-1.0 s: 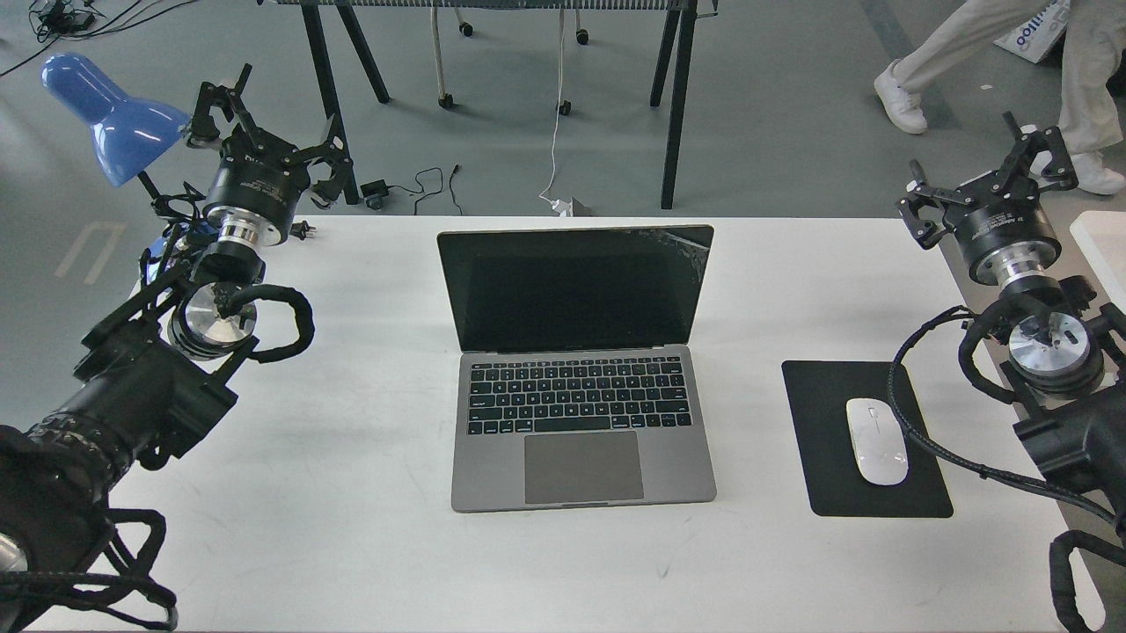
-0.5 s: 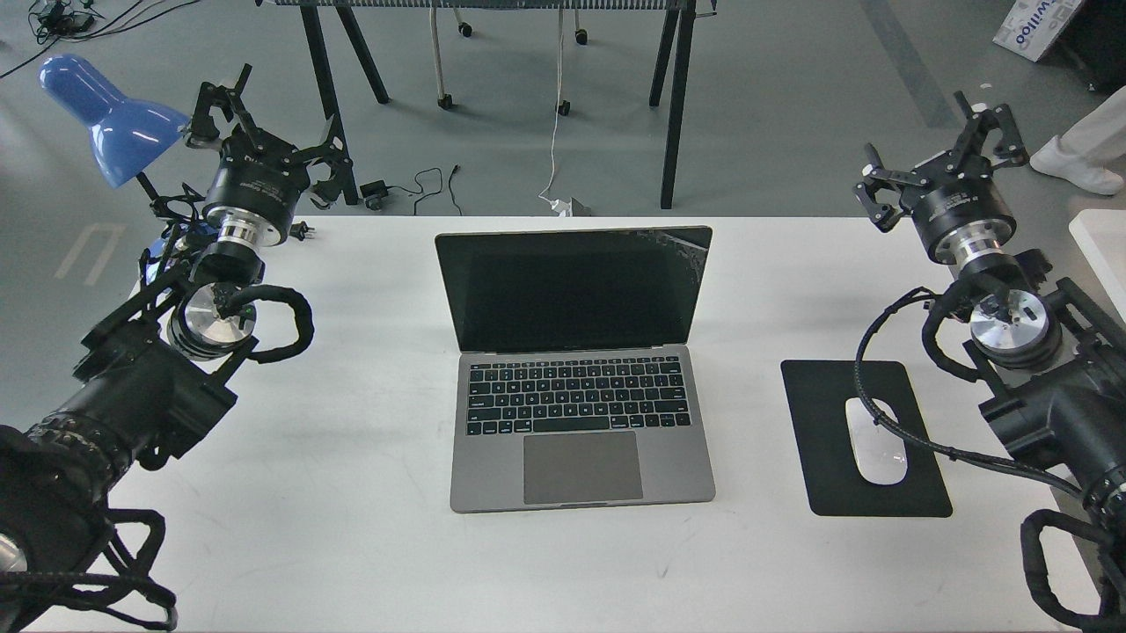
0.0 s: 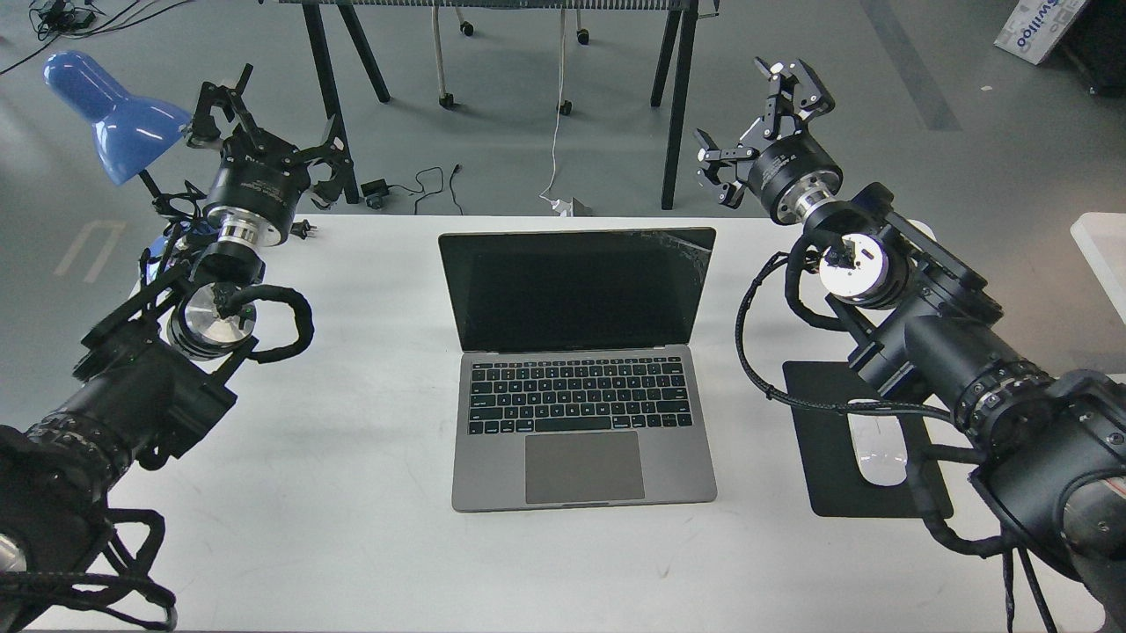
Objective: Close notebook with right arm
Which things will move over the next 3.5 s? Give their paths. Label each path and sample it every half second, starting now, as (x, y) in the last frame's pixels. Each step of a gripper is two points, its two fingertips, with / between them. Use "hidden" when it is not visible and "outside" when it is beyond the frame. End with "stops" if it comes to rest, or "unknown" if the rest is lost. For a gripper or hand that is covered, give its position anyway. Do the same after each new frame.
grey laptop: (579, 369) (579, 381) (580, 404) (579, 419) stops
robot's right gripper: (754, 65)/(700, 130) (699, 111)/(660, 182) (692, 156)/(655, 228) (670, 250)/(644, 322) (664, 355)/(647, 424) (666, 367)/(651, 435) (666, 366)/(652, 434) (775, 151)/(720, 221)

